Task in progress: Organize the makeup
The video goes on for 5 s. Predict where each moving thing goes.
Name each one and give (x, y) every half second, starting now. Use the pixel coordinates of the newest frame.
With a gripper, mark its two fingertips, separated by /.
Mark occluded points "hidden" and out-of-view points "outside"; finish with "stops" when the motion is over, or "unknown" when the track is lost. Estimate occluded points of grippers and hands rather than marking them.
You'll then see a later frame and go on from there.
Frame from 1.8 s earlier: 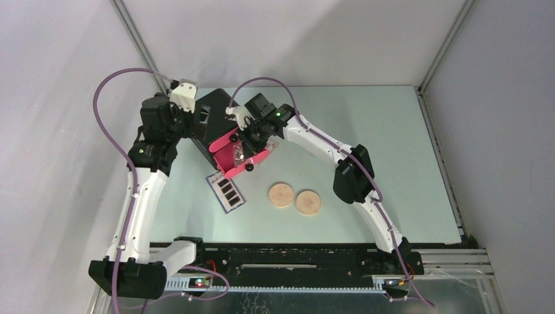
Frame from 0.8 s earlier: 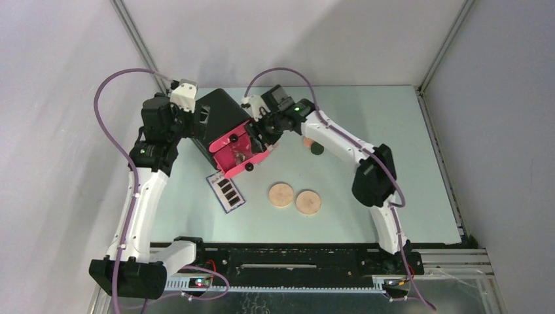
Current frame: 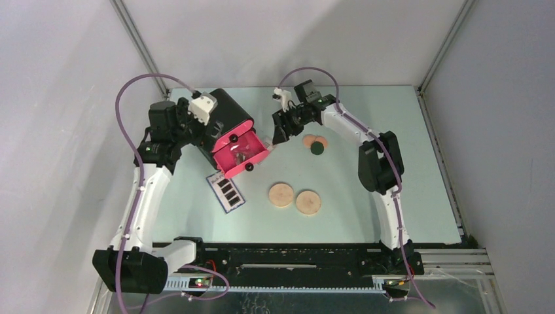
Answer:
clear eyelash case: (264, 150) (264, 150) (264, 150) (264, 151) (265, 160) (266, 164) (265, 165) (263, 166) (263, 167) (272, 169) (285, 163)
robot's left gripper: (197, 119)/(219, 134) (210, 128)/(228, 146) (210, 126)/(229, 144) (210, 126)/(229, 145) (210, 130)/(229, 148) (210, 133)/(228, 151) (206, 131)/(225, 150) (202, 131)/(222, 150) stops
robot's right gripper: (273, 143)/(282, 137) (265, 137)/(274, 130) (268, 143)/(280, 136) (267, 147)/(277, 142) (279, 165)/(282, 164) (279, 164)/(287, 152) (280, 169)/(284, 153) (274, 171)/(276, 155) (274, 170)/(276, 155) (282, 175)/(284, 161) (298, 167)/(301, 152)

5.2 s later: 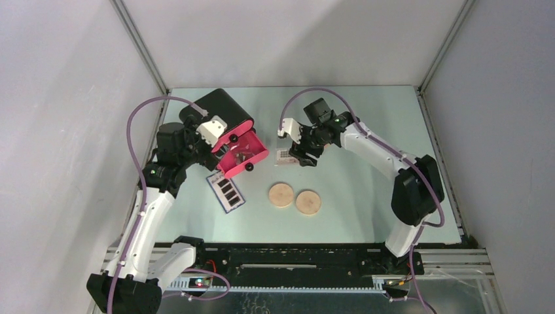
clear eyelash case: (290, 157) (265, 152) (246, 154) (239, 155) (238, 154) (239, 154) (242, 152) stops
robot's left gripper: (200, 133)/(221, 151) (187, 128)/(213, 139) (181, 126)/(209, 136) (180, 124)/(208, 134) (179, 123)/(207, 134) (178, 123)/(206, 135) (188, 131)/(211, 150) (225, 181)/(223, 208) (237, 193)/(222, 213) (238, 193)/(223, 207) (234, 199)/(228, 205)
robot's right gripper: (301, 164)/(304, 148) (281, 158)/(281, 140) (262, 157)/(259, 141) (253, 157)/(250, 141) (251, 157)/(248, 140) (250, 158)/(246, 139) (253, 155)/(251, 134) (290, 166)/(292, 147) (310, 174)/(315, 158) (310, 171)/(315, 157) (312, 169)/(317, 156)

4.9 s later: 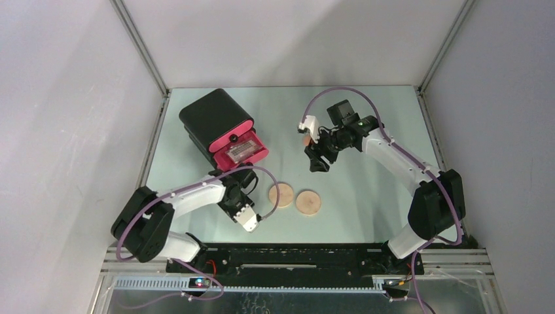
white card with dark strips: (225, 192) hidden hidden hidden hidden hidden hidden hidden hidden hidden (252, 156)
robot's left gripper: (235, 198)/(227, 205) (237, 204)/(237, 204) (244, 197)/(232, 212) (247, 195)/(232, 209) (243, 197)/(234, 205) (244, 204)/(244, 205) (269, 204)/(269, 204) (276, 182)/(276, 183) (268, 166)/(268, 166) (264, 155)/(264, 156) (261, 158)/(260, 159)
robot's right gripper: (311, 169)/(316, 156) (313, 167)/(318, 155) (315, 166)/(320, 154) (316, 166)/(321, 154) (316, 167)/(321, 155) (316, 166)/(321, 155) (319, 164)/(324, 153) (324, 161)/(330, 150) stops

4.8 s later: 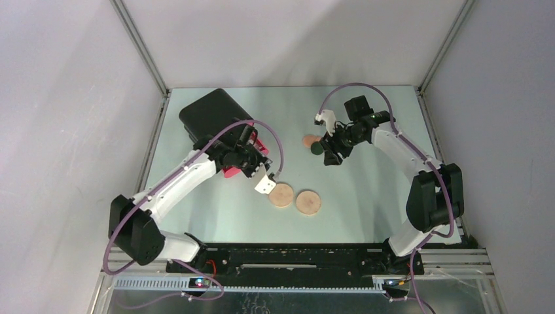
white card with dark strips: (252, 157) (250, 153) (248, 149) (245, 147) (244, 148) (242, 151) (242, 151) (242, 151) (242, 151) hidden hidden
robot's left gripper: (262, 159)/(262, 160) (257, 159)/(255, 161) (253, 154)/(249, 157) (251, 149)/(245, 155) (255, 146)/(246, 159) (264, 133)/(259, 152) (264, 134)/(259, 154) (259, 134)/(255, 152) (258, 131)/(254, 150) (266, 162)/(254, 177) (259, 165)/(250, 173)

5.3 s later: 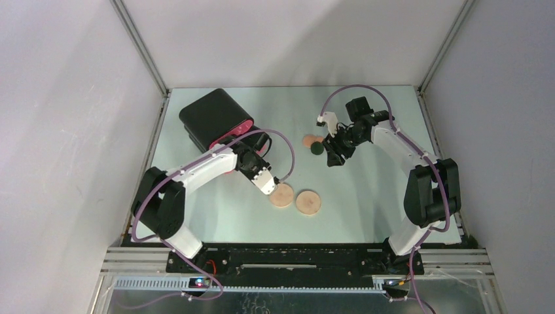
pink drawer with black knob: (238, 151) (233, 146) (228, 138) stops
robot's left gripper: (252, 160)/(247, 166) (243, 150)/(238, 155) (241, 146)/(232, 158) (245, 154)/(235, 164) (242, 157)/(237, 162) (244, 162)/(243, 163) (249, 161)/(241, 170) (241, 155)/(233, 163) (240, 156)/(235, 160) (260, 163)/(256, 167) (273, 165)/(267, 170)

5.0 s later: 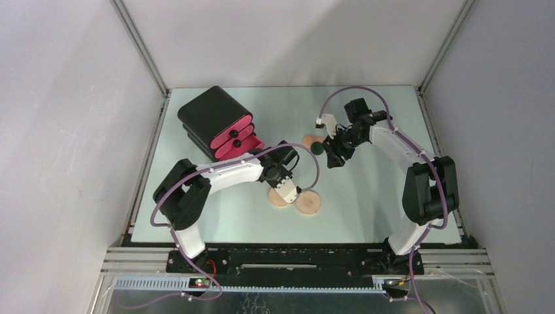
pink drawer with black knob: (237, 151) (237, 151) (237, 151) (237, 151) (237, 151) (237, 151) (237, 151) (240, 155) (244, 160) (247, 164) (247, 164)
robot's left gripper: (272, 166)/(268, 169) (260, 159)/(247, 172) (252, 164)/(248, 169) (258, 161)/(250, 170) (251, 155)/(239, 165) (250, 154)/(240, 163) (248, 157)/(242, 162) (249, 159)/(244, 164) (260, 172)/(254, 177) (270, 166)/(255, 184) (270, 152)/(267, 178)

